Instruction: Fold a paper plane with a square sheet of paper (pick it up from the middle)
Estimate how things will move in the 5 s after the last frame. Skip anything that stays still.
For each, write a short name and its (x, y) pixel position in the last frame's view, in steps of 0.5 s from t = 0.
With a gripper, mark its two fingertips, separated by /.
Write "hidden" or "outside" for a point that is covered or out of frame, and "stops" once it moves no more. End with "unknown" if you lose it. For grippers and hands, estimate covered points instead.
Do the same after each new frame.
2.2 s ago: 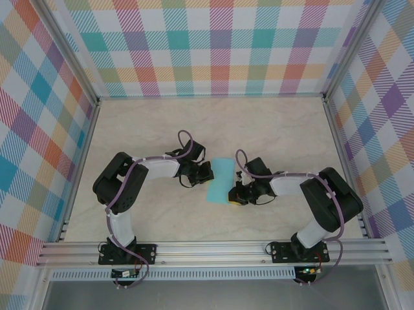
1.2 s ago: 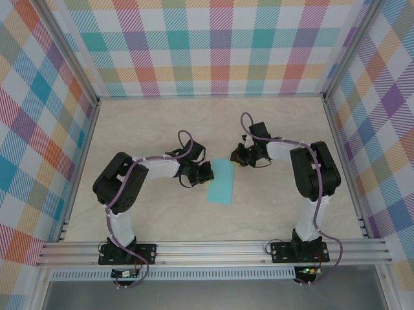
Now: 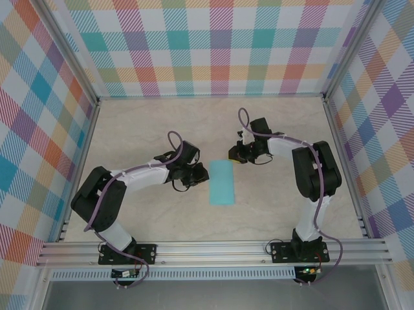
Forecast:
robot's left gripper: (205, 180)/(207, 179) (201, 182)/(203, 181) (199, 186)/(205, 183) (204, 185)/(210, 181) (205, 187)/(211, 182) (204, 189)/(211, 184) (206, 191)/(213, 186) (208, 193)/(215, 189) (210, 193)/(216, 189) (213, 190)/(220, 186) (217, 184)/(225, 179)
robot's right gripper: (227, 159)/(228, 159) (228, 163)/(229, 163) (232, 165)/(234, 166) (230, 190)/(232, 190) (230, 191)/(232, 192) stops

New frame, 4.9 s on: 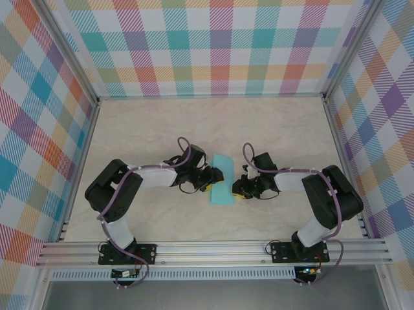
robot's left gripper: (216, 186)/(223, 181) (219, 183)/(224, 180) (219, 186)/(221, 184) (219, 187)/(220, 186) (218, 187)/(218, 187) (219, 185)/(219, 185) (219, 185)/(219, 185) (219, 184)/(219, 184) (212, 182)/(221, 177) (208, 184)/(212, 182) (217, 199)/(218, 199)
robot's right gripper: (231, 193)/(233, 194) (231, 192)/(233, 193) (234, 187)/(240, 190) (239, 186)/(252, 192) (237, 186)/(248, 188) (217, 206)/(229, 199) (212, 203)/(223, 197) (215, 198)/(219, 196) (223, 195)/(223, 195) (231, 189)/(232, 189) (231, 190)/(232, 190)

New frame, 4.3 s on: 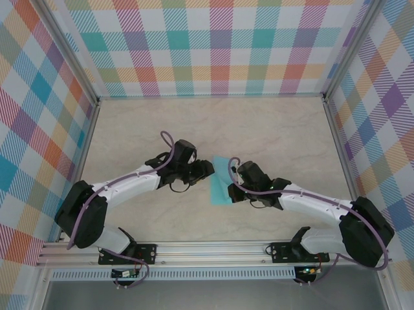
robot's left gripper: (205, 177)/(213, 172) (215, 196)/(216, 196) (214, 199)/(214, 199) (204, 197)/(204, 197) (204, 195)/(205, 195) (203, 196)/(203, 196) stops
robot's right gripper: (229, 191)/(230, 191) (231, 190)/(232, 190) (230, 192)/(230, 192) (220, 188)/(221, 187) stops

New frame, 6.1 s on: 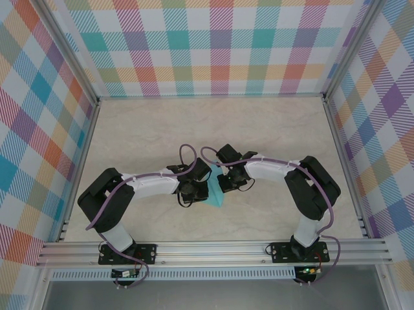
robot's left gripper: (202, 198)/(203, 198) (204, 186)/(204, 186) (211, 181)/(211, 181) (211, 182)/(211, 182) (211, 182)/(211, 182) (214, 183)/(214, 183) (216, 183)/(216, 183) (215, 186)/(215, 186) stops
robot's right gripper: (224, 188)/(225, 188) (224, 189)/(225, 188) (224, 189)/(225, 188) (223, 188)/(224, 187) (224, 189)/(224, 189) (224, 189)/(224, 188) (224, 189)/(224, 188) (223, 189)/(224, 188) (221, 183)/(229, 181) (213, 196)/(214, 196) (213, 199)/(213, 199)

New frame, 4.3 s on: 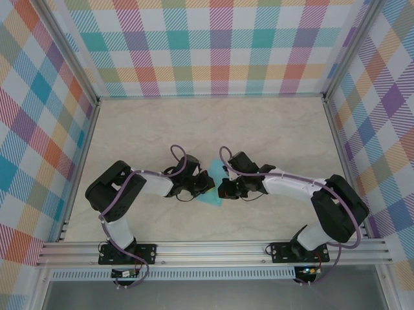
robot's left gripper: (215, 187)/(215, 187) (215, 187)/(215, 187) (215, 187)/(215, 187) (215, 187)/(215, 187) (215, 187)/(215, 187) (215, 187)/(215, 187) (215, 187)/(215, 187) (215, 187)/(215, 187) (214, 184)/(214, 184) (213, 182)/(213, 182) (209, 177)/(209, 177)
robot's right gripper: (219, 196)/(220, 196) (213, 199)/(213, 199) (214, 199)/(214, 199) (215, 203)/(216, 203) (217, 204)/(217, 204) (219, 207)/(220, 207) (216, 200)/(217, 200) stops

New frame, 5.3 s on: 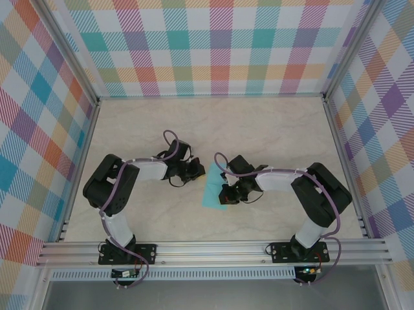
robot's left gripper: (205, 173)/(205, 173) (215, 178)/(215, 178) (213, 188)/(213, 188) (214, 187)/(214, 187) (214, 187)/(214, 187) (214, 187)/(214, 187) (213, 187)/(213, 187) (213, 187)/(213, 187) (213, 187)/(213, 187) (212, 186)/(213, 185) (220, 188)/(221, 188)
robot's right gripper: (221, 203)/(221, 203) (222, 205)/(223, 205) (222, 205)/(222, 205) (215, 196)/(216, 196) (216, 199)/(217, 199) (219, 203)/(220, 203) (222, 209)/(223, 209) (224, 212)/(225, 212) (222, 203)/(223, 203) stops

